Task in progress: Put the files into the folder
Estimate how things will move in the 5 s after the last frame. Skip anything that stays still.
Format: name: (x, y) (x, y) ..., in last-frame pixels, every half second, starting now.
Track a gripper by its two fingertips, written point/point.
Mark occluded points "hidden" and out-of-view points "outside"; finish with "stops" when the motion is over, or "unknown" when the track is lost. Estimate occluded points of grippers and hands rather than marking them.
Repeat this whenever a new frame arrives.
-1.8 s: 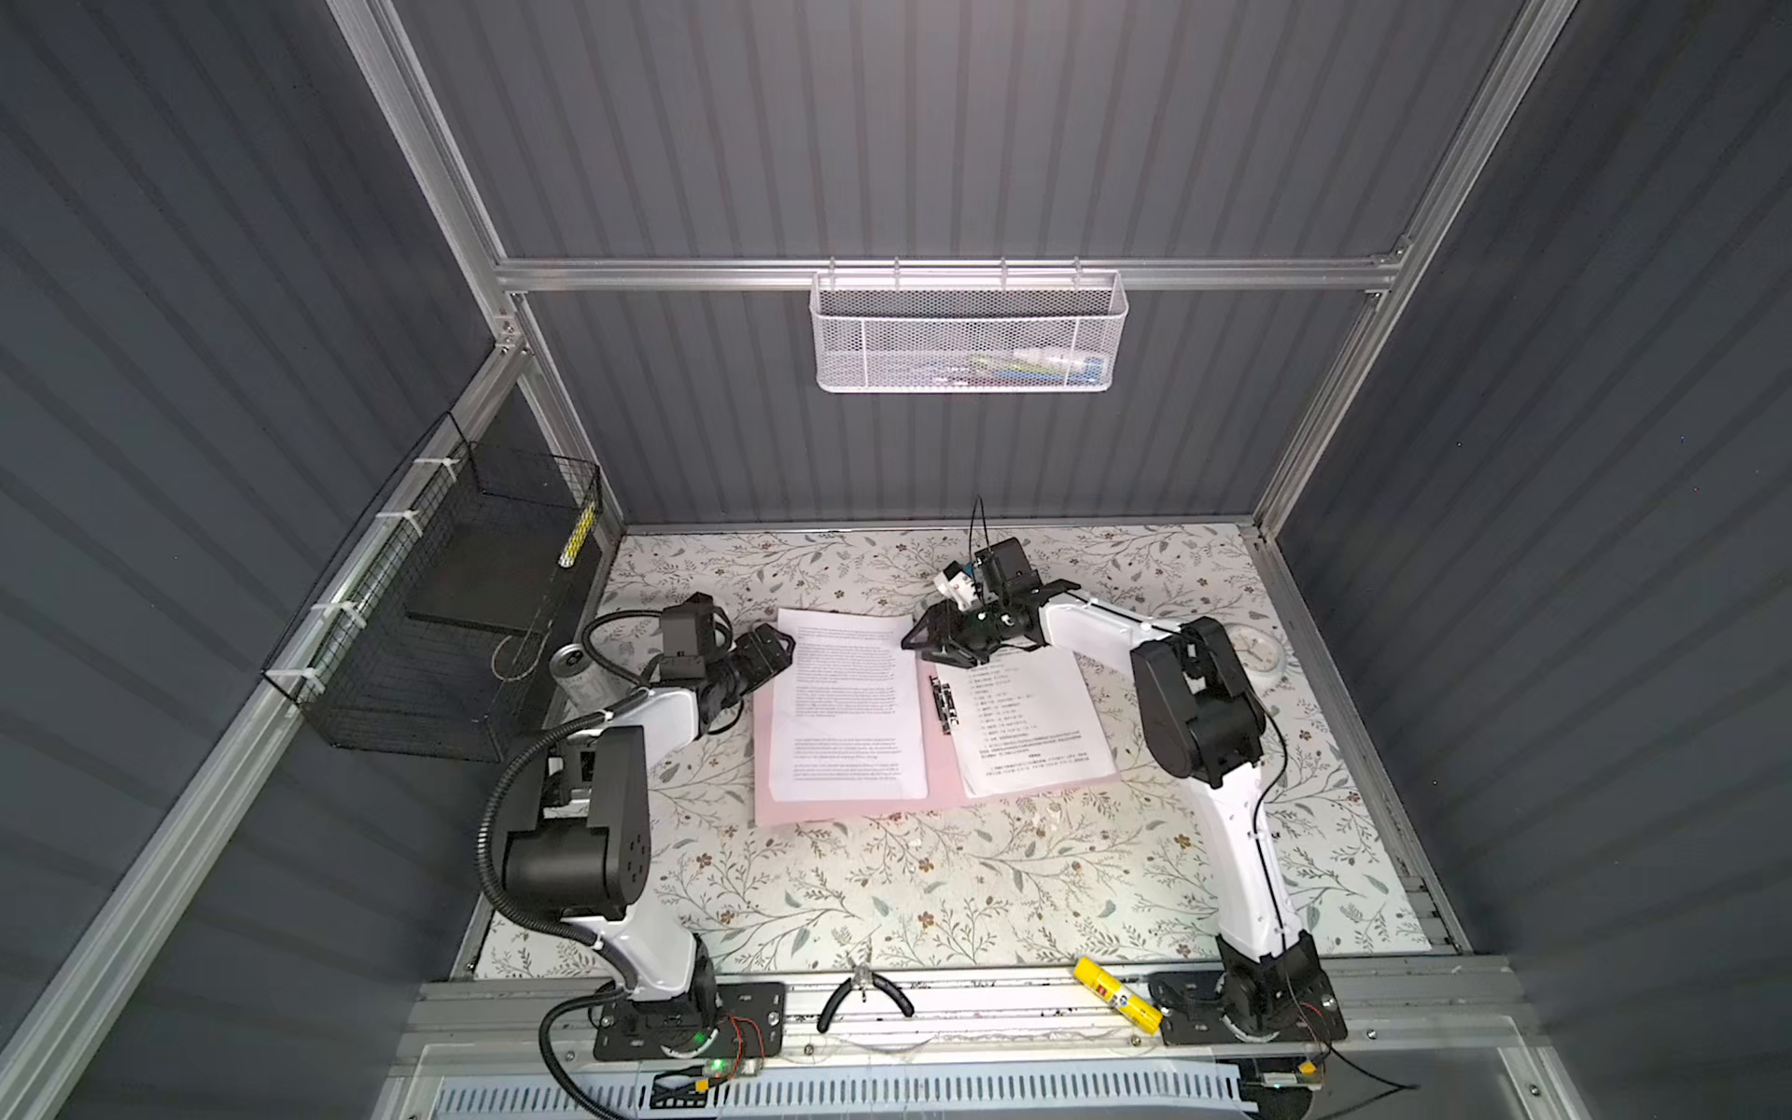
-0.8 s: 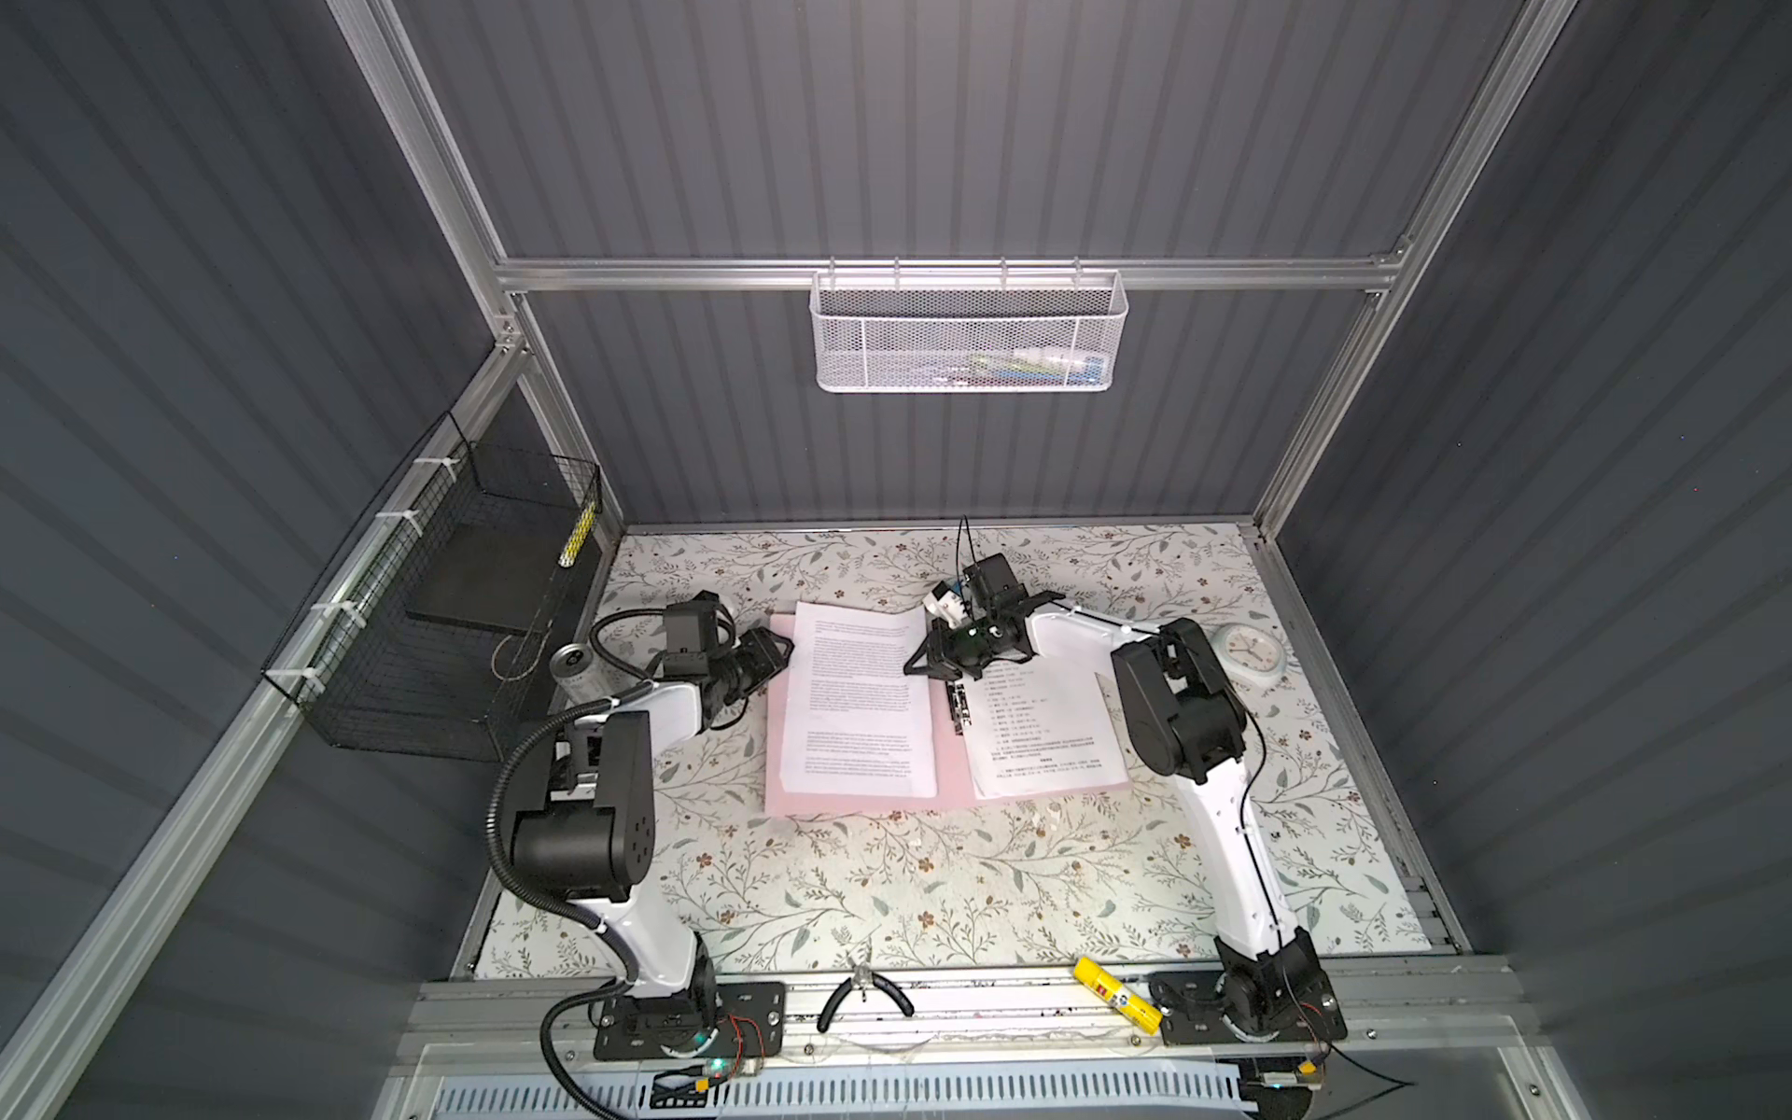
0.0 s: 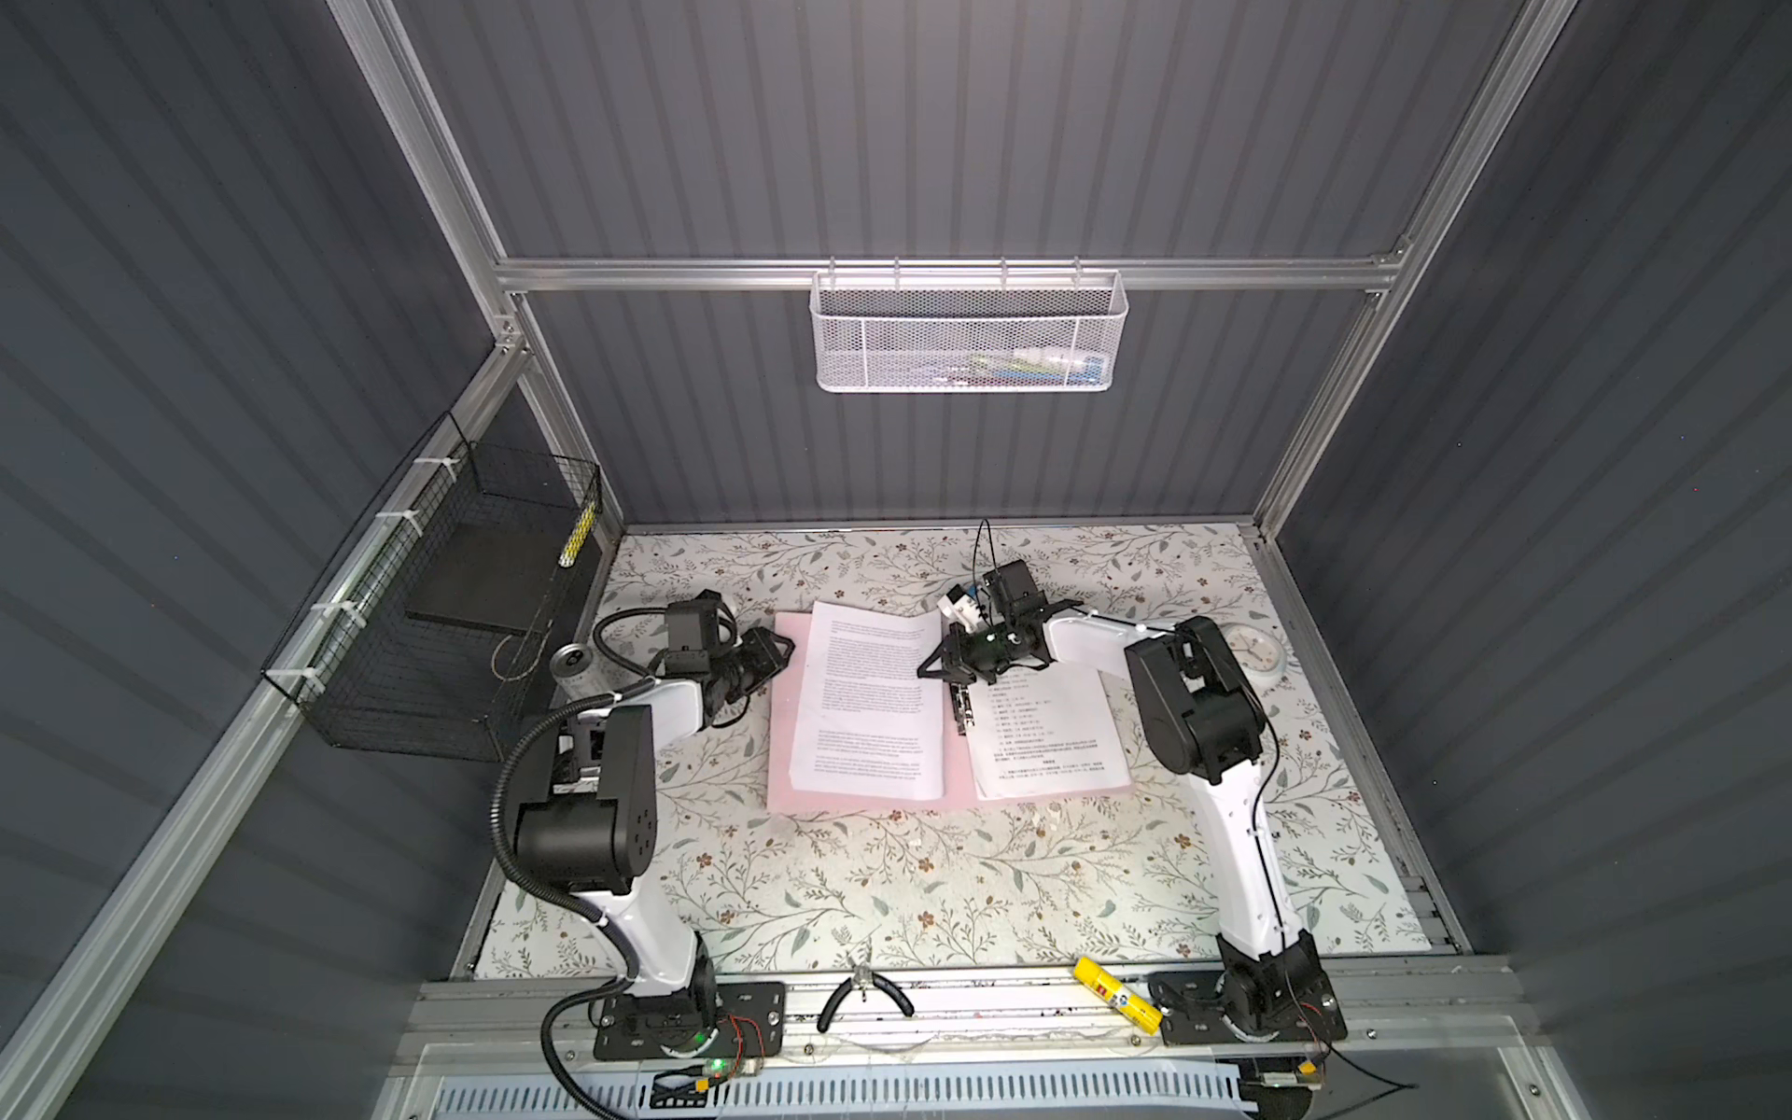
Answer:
robot's left gripper: (777, 658)/(794, 644) (777, 658)/(794, 644) (777, 661)/(795, 646) (777, 661)/(796, 646) (779, 695)/(799, 677) (781, 710)/(801, 692) stops

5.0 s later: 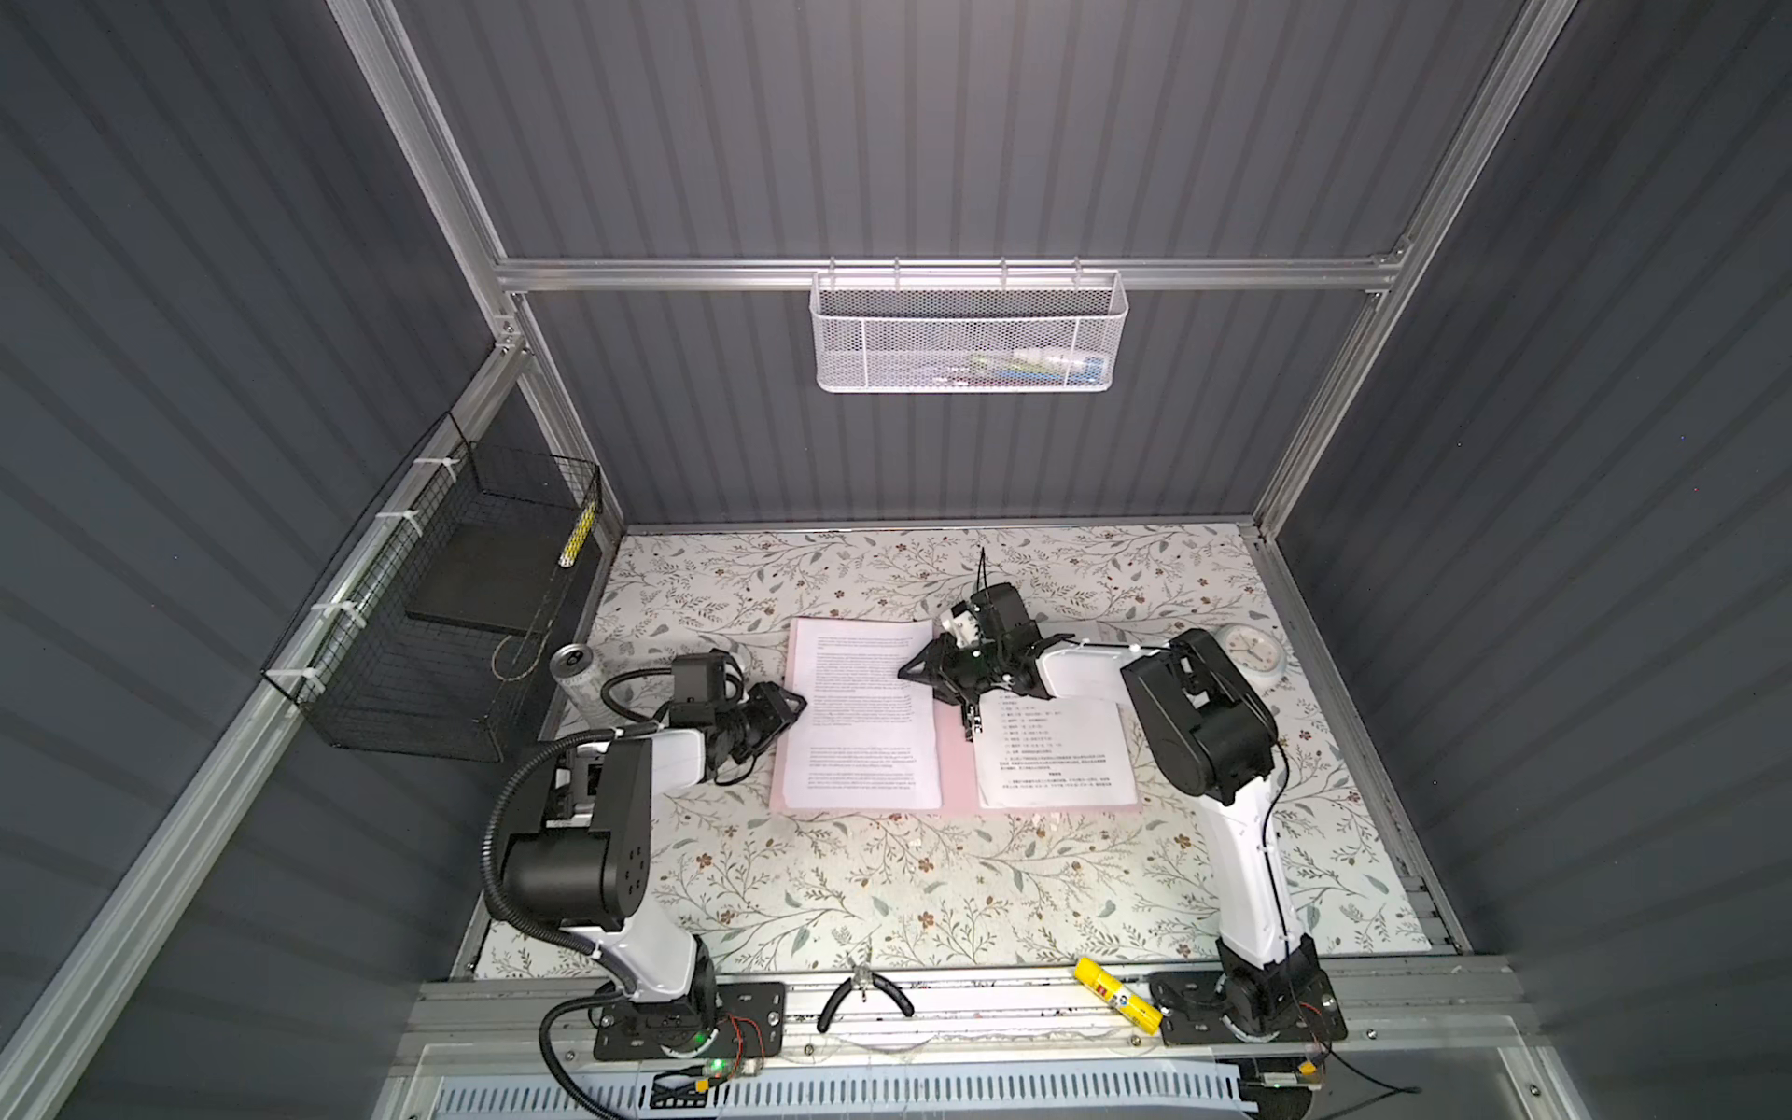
robot's right gripper: (898, 675)/(911, 687) (909, 691)/(920, 700) (918, 699)/(918, 700) (924, 693)/(925, 694) (922, 693)/(923, 694) (911, 702)/(912, 703) (910, 704)/(910, 704) (916, 705)/(917, 705) (914, 703)/(918, 707) (948, 653)/(964, 668) (1038, 639)/(1054, 655)

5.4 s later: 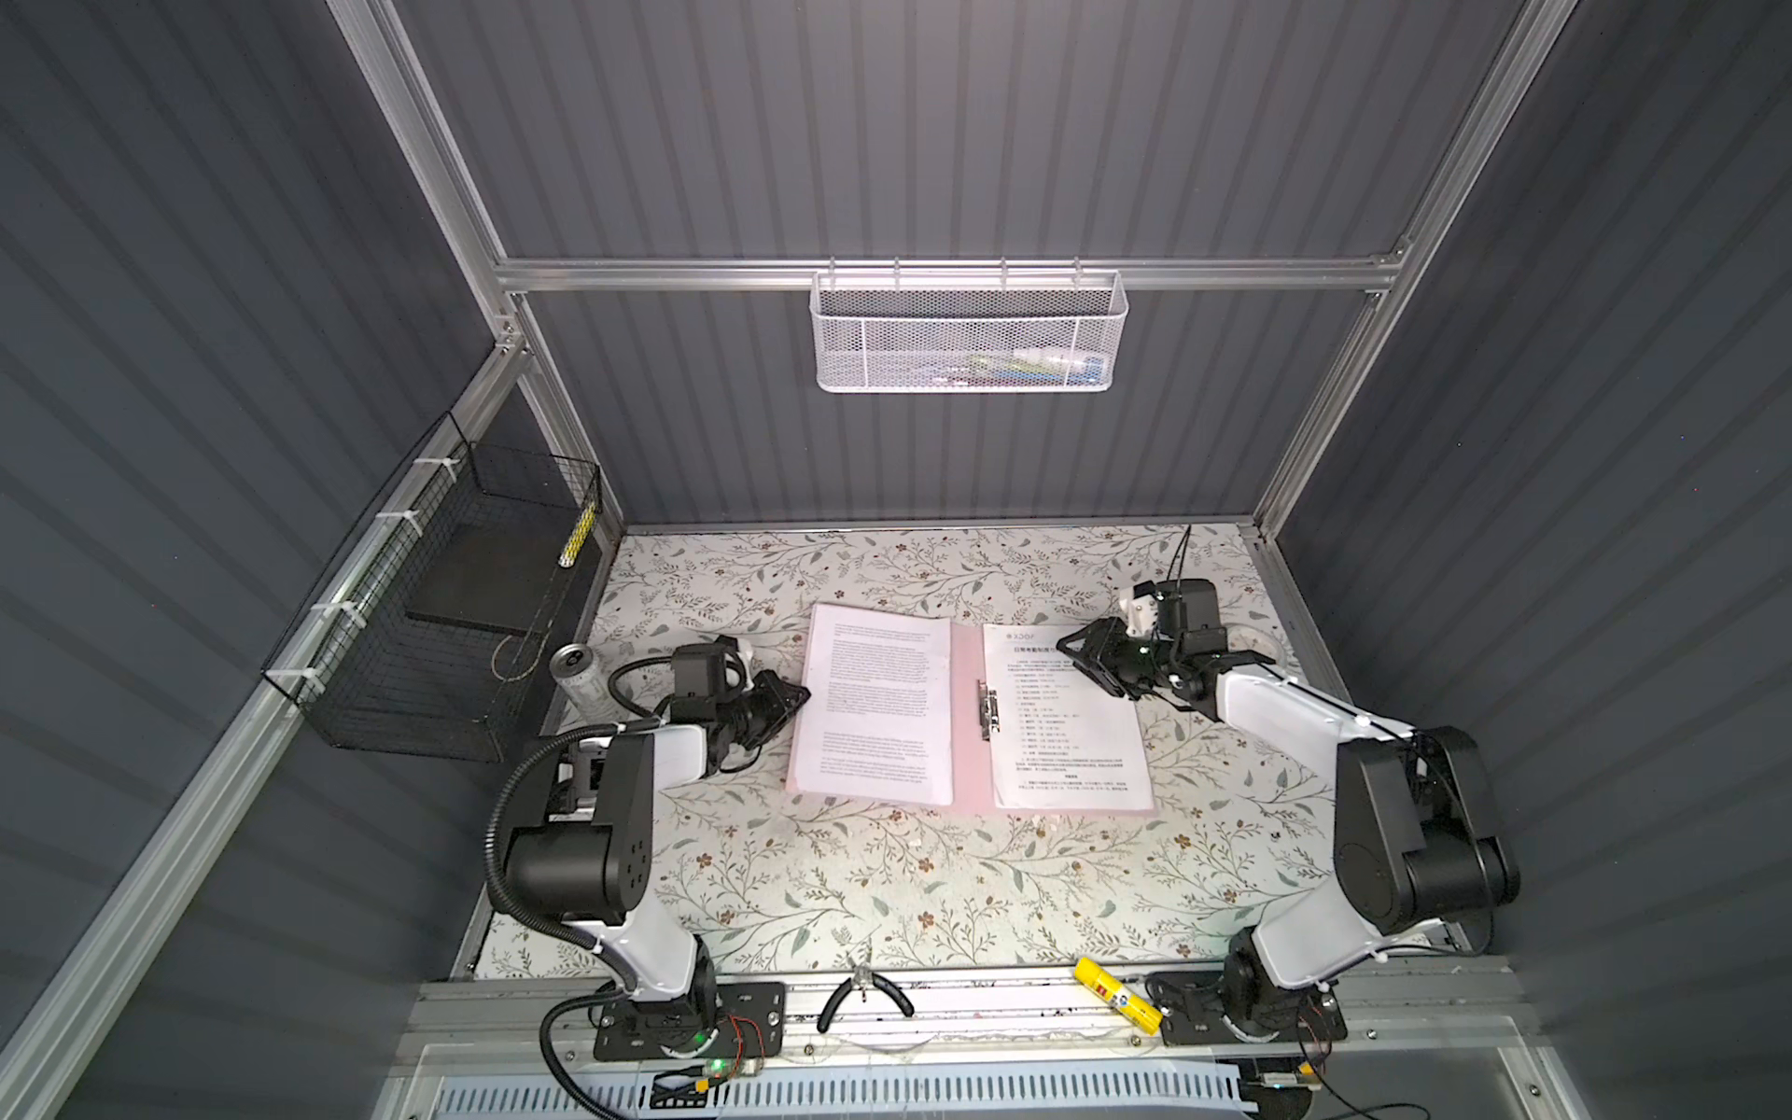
pink folder: (969, 708) (969, 708) (927, 694) (913, 687) (919, 684) (938, 680) (956, 680) (967, 684) (978, 688) (980, 700) (980, 703)
white sheet with dense paragraphs: (876, 703) (876, 700) (844, 680) (837, 669) (843, 665) (874, 655) hidden hidden hidden hidden hidden
white sheet with heading and list: (1064, 714) (1061, 717) (1005, 707) (984, 703) (986, 704) (980, 706) (980, 706) (980, 706) (980, 706) hidden hidden
robot's left gripper: (806, 697)/(810, 693) (805, 681)/(806, 680) (781, 645)/(782, 645) (789, 619)/(790, 619) (801, 624)/(805, 622) (856, 607)/(870, 600) (994, 607)/(1008, 604) (1036, 633)/(1053, 631) (1045, 653)/(1062, 652) (1025, 671)/(1044, 673) (999, 691)/(1018, 692)
robot's right gripper: (1059, 645)/(1075, 662) (1104, 669)/(1120, 687) (1105, 683)/(1122, 699) (1077, 695)/(1092, 708) (1049, 684)/(1063, 696) (1039, 683)/(1051, 695) (1043, 688)/(1054, 700) (1076, 686)/(1088, 701) (1118, 671)/(1135, 686) (1064, 636)/(1082, 645) (1037, 652)/(1056, 661)

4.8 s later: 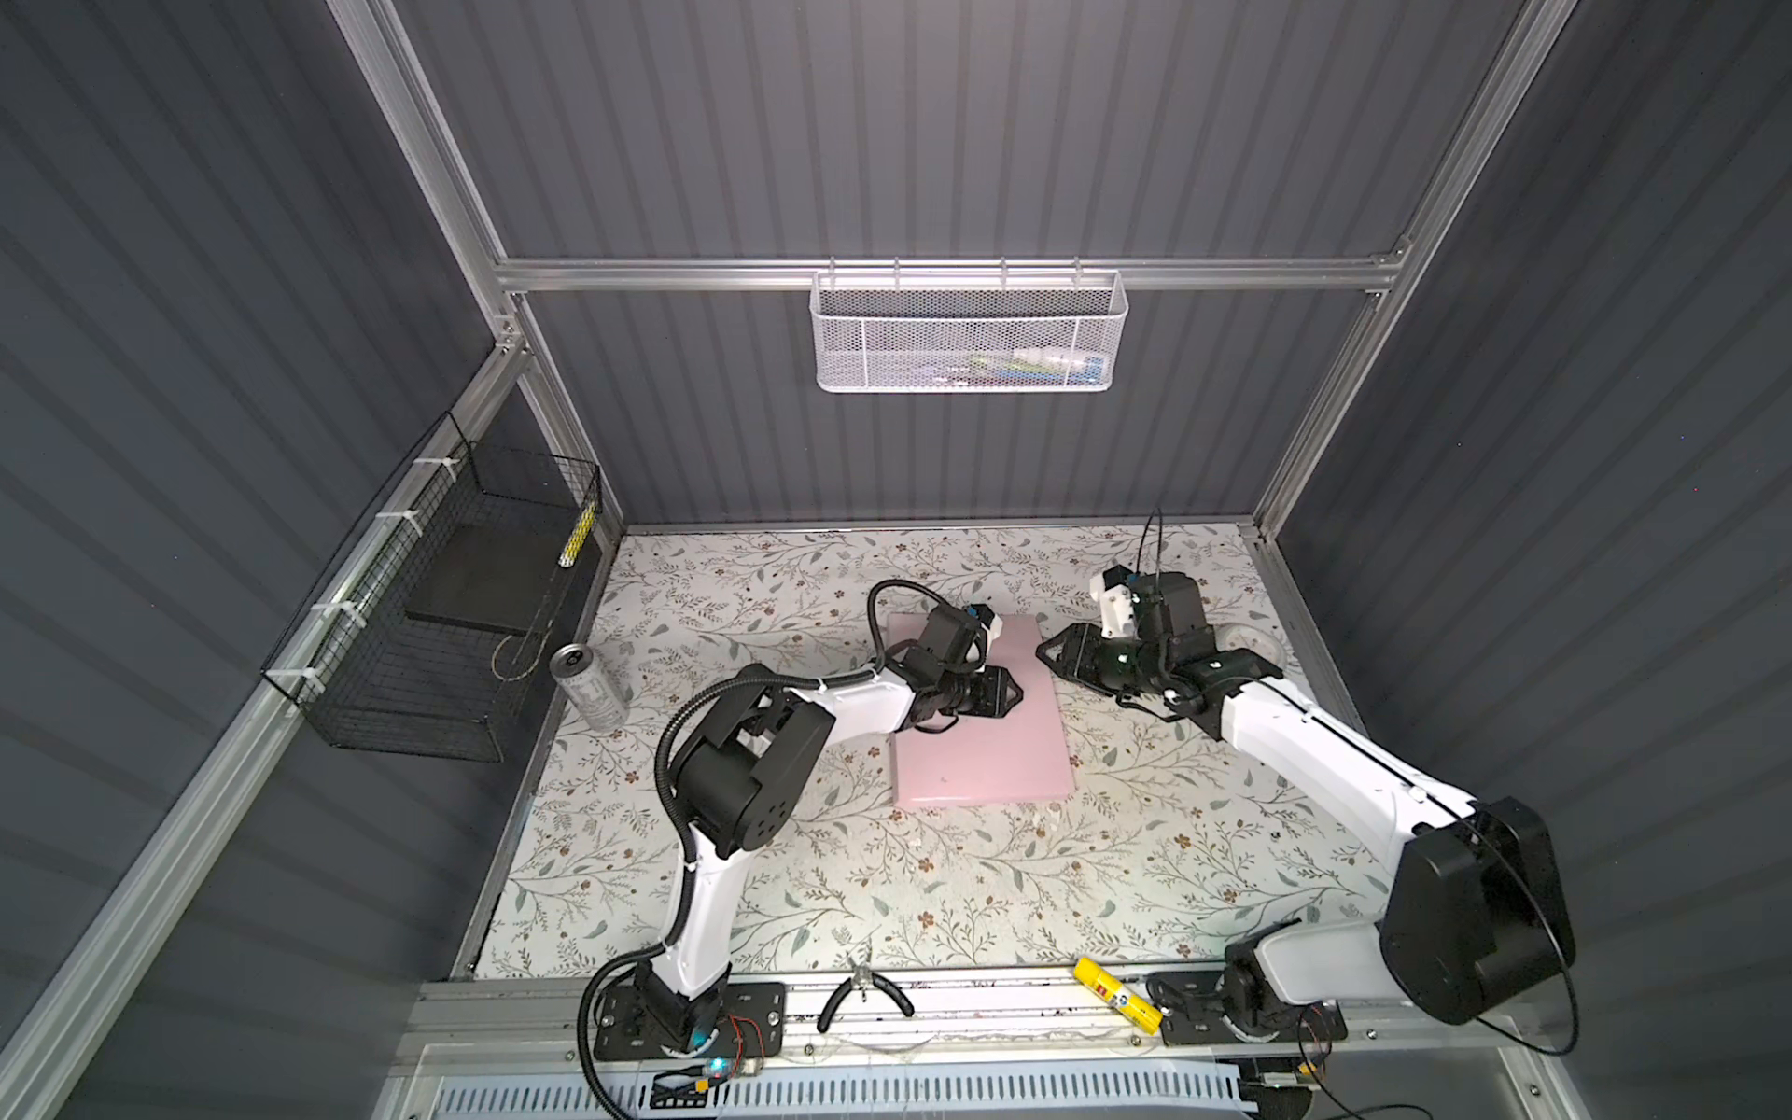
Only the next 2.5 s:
robot's left gripper: (1004, 695)/(1023, 696) (988, 669)/(1007, 671) (906, 632)/(965, 638) (795, 672)/(865, 676) (673, 700)/(743, 686) (672, 692)/(738, 680)
robot's right gripper: (1039, 651)/(1058, 659) (1031, 657)/(1050, 665) (1016, 674)/(1035, 681) (1011, 664)/(1043, 671) (1052, 635)/(1106, 641) (1165, 638)/(1235, 650)

